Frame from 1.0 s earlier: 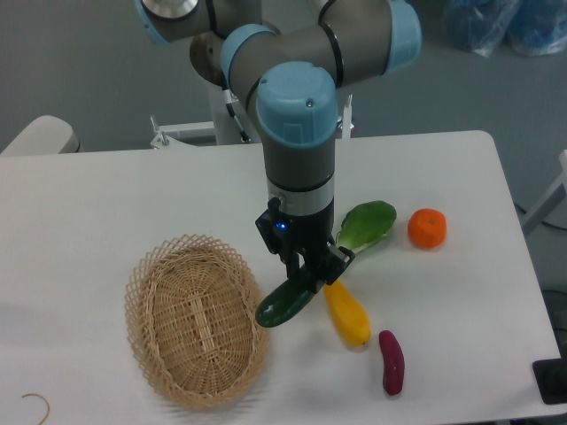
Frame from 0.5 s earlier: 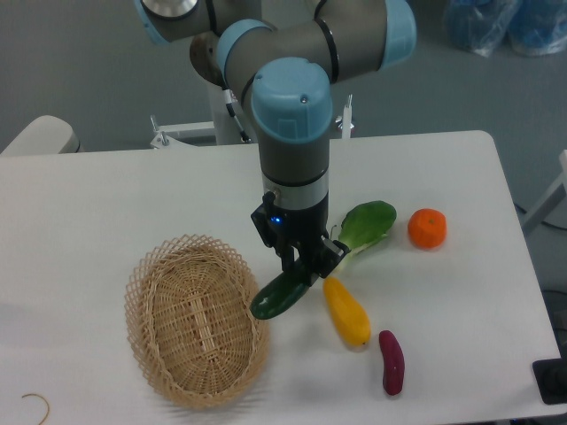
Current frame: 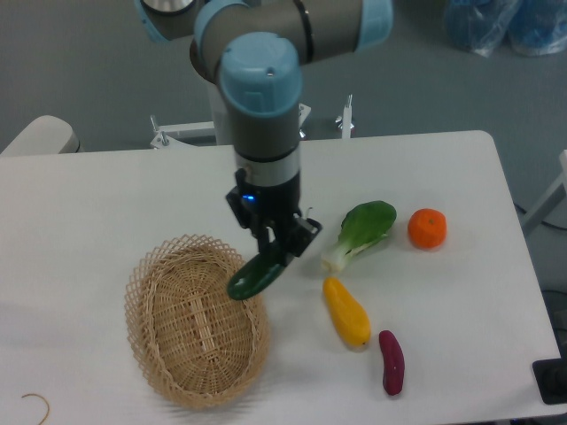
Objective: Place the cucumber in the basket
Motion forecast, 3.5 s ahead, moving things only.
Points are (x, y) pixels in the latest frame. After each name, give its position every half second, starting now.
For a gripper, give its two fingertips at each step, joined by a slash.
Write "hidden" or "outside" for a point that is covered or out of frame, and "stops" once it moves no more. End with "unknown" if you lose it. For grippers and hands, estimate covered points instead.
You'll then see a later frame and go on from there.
dark green cucumber: (261, 268) (205, 285) (202, 312) (204, 317) (197, 317) (193, 319) stops
gripper: (279, 256)/(271, 252) (218, 272)/(209, 269) (211, 303)/(202, 303) (215, 312)/(206, 312) (206, 313)/(196, 312) (219, 314)/(170, 311) (274, 318)/(219, 312) (407, 272)/(349, 255)

